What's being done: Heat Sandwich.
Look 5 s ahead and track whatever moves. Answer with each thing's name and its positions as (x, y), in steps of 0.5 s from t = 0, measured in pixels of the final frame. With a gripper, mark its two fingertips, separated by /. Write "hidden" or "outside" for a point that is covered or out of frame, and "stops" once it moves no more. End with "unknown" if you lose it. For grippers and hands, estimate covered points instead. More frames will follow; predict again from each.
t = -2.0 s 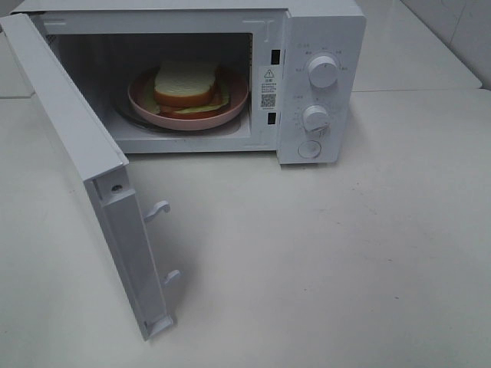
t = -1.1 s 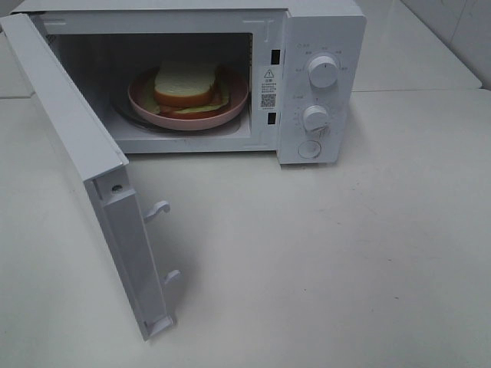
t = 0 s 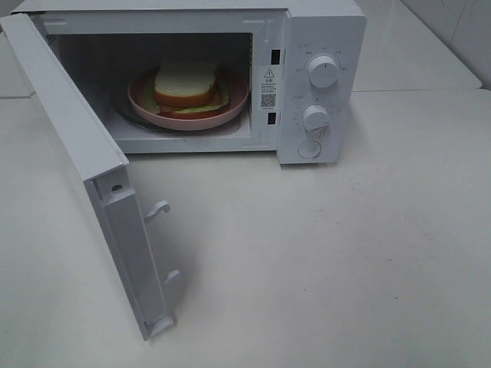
white microwave door: (89, 169) (89, 169) (89, 169) (89, 169) (89, 169) (89, 169) (89, 169) (89, 169) (125, 139) (152, 106) (153, 97)
left gripper: outside outside outside outside outside outside outside (31, 102)/(36, 110) (84, 105)/(90, 111) (158, 95)/(166, 99) (203, 76)/(212, 79)

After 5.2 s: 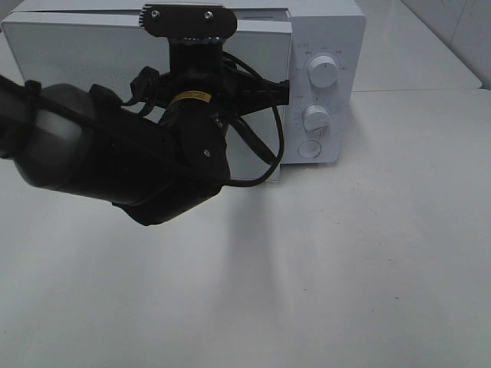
left gripper: (216, 68)/(225, 71) (237, 74)/(246, 76) (237, 73)/(246, 74) (230, 73)/(240, 75) (226, 64)/(236, 66) (256, 51)/(264, 55) (305, 75)/(311, 82) (247, 136)/(255, 141) (191, 169)/(199, 173) outside outside

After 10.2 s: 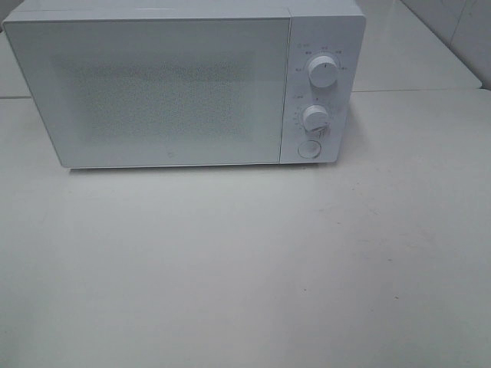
right gripper: outside outside outside (435, 26)/(486, 15) (331, 83)/(394, 66) (301, 133)/(357, 127) (290, 133)/(347, 129) (286, 128)/(342, 126) (292, 119)/(344, 118) (290, 125)/(342, 123) (293, 126)/(337, 124)

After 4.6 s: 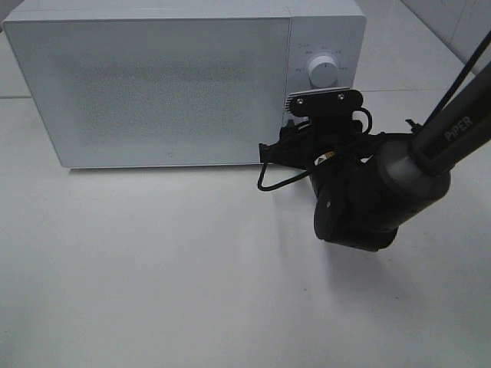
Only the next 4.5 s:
right gripper: (289, 127)/(341, 124) (294, 126)/(336, 123) (297, 123)/(333, 121) (301, 121)/(330, 119) (303, 118)/(328, 120) (305, 113)/(326, 125) (310, 110)/(321, 128) (315, 106)/(316, 131) (312, 106)/(316, 140) (307, 105)/(318, 151)

